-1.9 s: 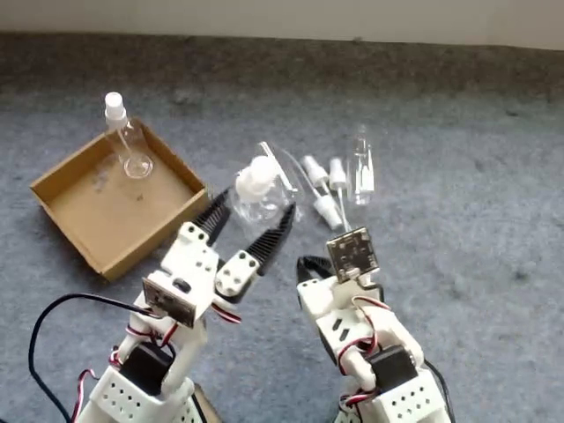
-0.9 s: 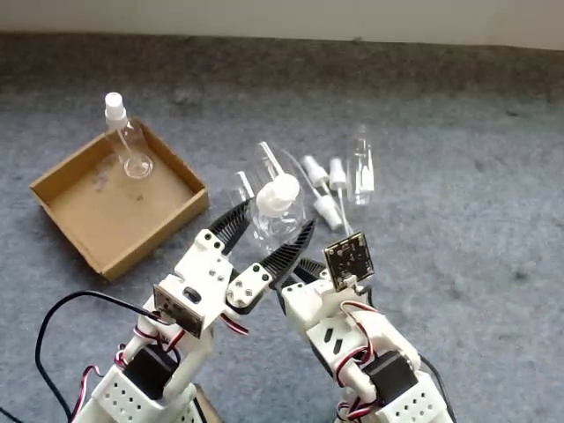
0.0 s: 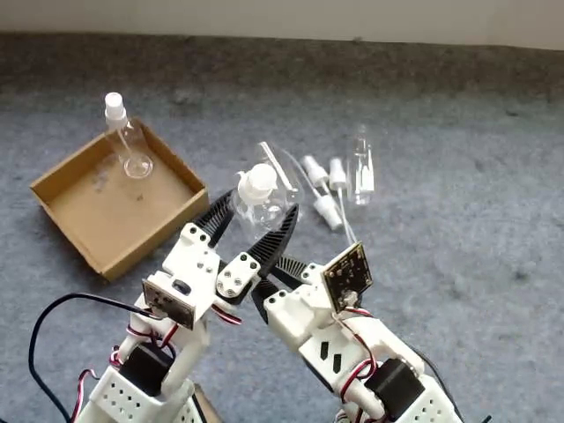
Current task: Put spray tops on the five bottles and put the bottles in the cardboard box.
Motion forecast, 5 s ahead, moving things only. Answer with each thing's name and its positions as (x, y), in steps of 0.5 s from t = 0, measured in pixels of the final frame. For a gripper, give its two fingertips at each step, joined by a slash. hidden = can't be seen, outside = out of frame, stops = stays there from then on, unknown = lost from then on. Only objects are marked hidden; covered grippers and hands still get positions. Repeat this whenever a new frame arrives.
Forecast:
clear bottle with white spray top: (261, 204) (255, 204) (254, 215) (244, 213) (189, 201) (135, 189) (100, 165) (86, 151) (77, 157) (79, 163) (80, 163)
left gripper: (234, 189)/(298, 204) (233, 186)/(294, 201) (248, 185)/(298, 207) (239, 187)/(289, 207) (176, 183)/(230, 192) (113, 179)/(172, 177) (78, 167)/(134, 161) (63, 158)/(114, 150) (54, 164)/(98, 156) (56, 170)/(96, 162) (57, 169)/(97, 161)
right gripper: (248, 256)/(253, 253) (257, 241)/(262, 238) (273, 228)/(277, 226) (276, 227)/(280, 226) stops

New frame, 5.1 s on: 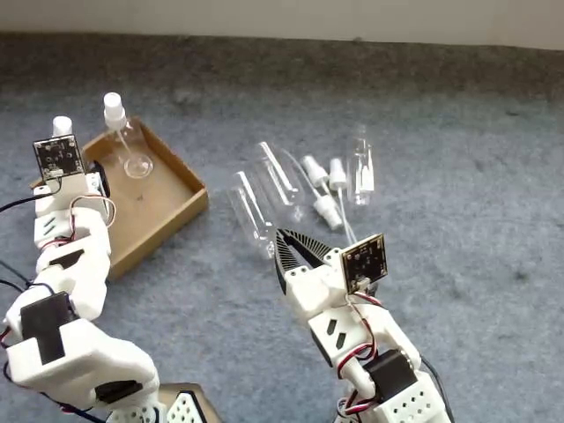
clear bottle with white spray top: (80, 163) (89, 160) (92, 160) (95, 161) (97, 160) (84, 158) (74, 162) (72, 166) (72, 169) stops
left gripper: (57, 169)/(97, 161) (67, 164)/(108, 157) (70, 164)/(112, 158) (73, 165)/(116, 159) (75, 165)/(118, 160) (63, 167)/(105, 160) (55, 173)/(95, 165) (59, 181)/(107, 175) (59, 183)/(107, 178) (58, 185)/(115, 180) (56, 188)/(125, 184)

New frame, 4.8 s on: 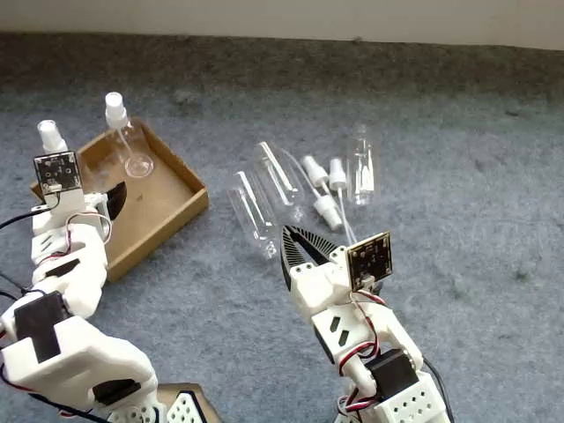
left gripper: (57, 185)/(124, 182) (55, 193)/(126, 188) (52, 205)/(128, 198) (57, 234)/(146, 228) (108, 264)/(207, 269) (155, 263)/(254, 280) (194, 237)/(279, 254) (203, 222)/(273, 231) (213, 208)/(268, 208) (219, 199)/(266, 194) (221, 200)/(268, 193)
right gripper: (283, 226)/(287, 226) (283, 226)/(287, 226) (287, 225)/(292, 224) (306, 217)/(310, 216) (313, 216)/(316, 215) stops

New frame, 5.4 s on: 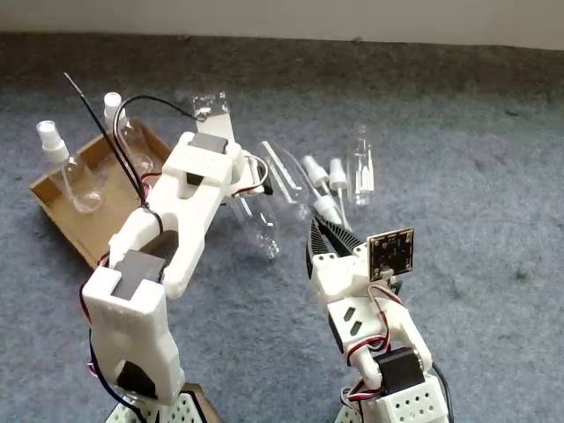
clear uncapped bottle: (254, 214) (254, 215) (252, 216) (248, 218) (239, 226) (230, 237) (220, 253) (221, 256) (225, 256) (226, 252) (227, 248)
left gripper: (222, 200)/(271, 192) (223, 201)/(272, 191) (224, 204)/(271, 196) (226, 209)/(268, 204) (221, 216)/(263, 216) (216, 222)/(255, 239) (224, 236)/(239, 269) (232, 239)/(239, 277) (240, 240)/(243, 278) (230, 233)/(257, 247) (220, 225)/(271, 216)
right gripper: (313, 217)/(316, 216) (318, 217)/(323, 215) (354, 211)/(358, 210) (408, 202)/(413, 201) (430, 198)/(434, 197) (430, 198)/(434, 197) (430, 198)/(434, 197) (430, 198)/(434, 197) (430, 198)/(434, 197) (426, 199)/(430, 199) (422, 200)/(426, 200)

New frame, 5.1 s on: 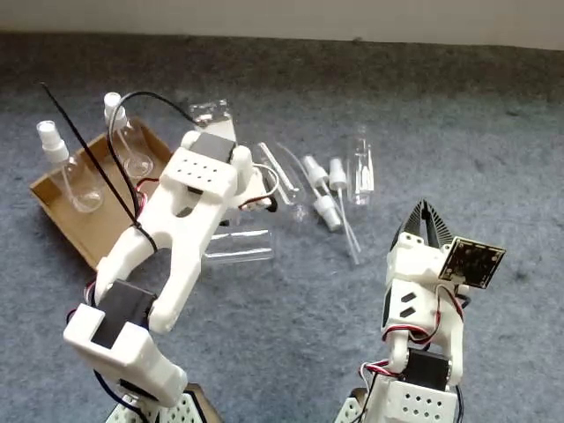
clear uncapped bottle: (227, 247) (225, 245) (226, 244) (232, 257) (232, 261) (231, 262) (229, 263) (232, 263) (234, 263) (235, 231) (248, 225)
left gripper: (219, 224)/(274, 210) (208, 252)/(252, 220) (204, 258)/(242, 224) (212, 267)/(249, 241) (215, 263)/(252, 252) (216, 255)/(253, 260) (218, 248)/(254, 269) (220, 249)/(257, 272) (224, 248)/(258, 271) (227, 216)/(264, 237) (240, 203)/(281, 232)

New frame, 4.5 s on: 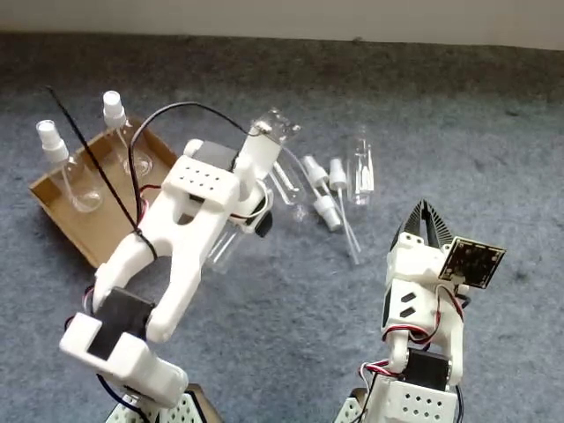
clear uncapped bottle: (235, 231) (248, 225) (238, 231) (234, 222) (227, 215) (222, 211) (222, 214) (211, 216) (215, 219) stops
left gripper: (227, 216)/(264, 237) (240, 203)/(281, 232) (232, 199)/(279, 230) (227, 190)/(279, 220) (214, 186)/(270, 206) (204, 185)/(262, 195) (204, 187)/(262, 198) (191, 188)/(248, 195) (197, 192)/(253, 199) (201, 194)/(258, 201) (201, 194)/(259, 201)
right gripper: (421, 200)/(426, 200) (421, 200)/(426, 200) (421, 200)/(426, 200) (421, 200)/(426, 200) (419, 207)/(423, 207) (416, 208)/(420, 207) (385, 183)/(391, 181) (354, 177)/(360, 176) (335, 174)/(347, 172) (330, 174)/(348, 172) (331, 176)/(352, 175)

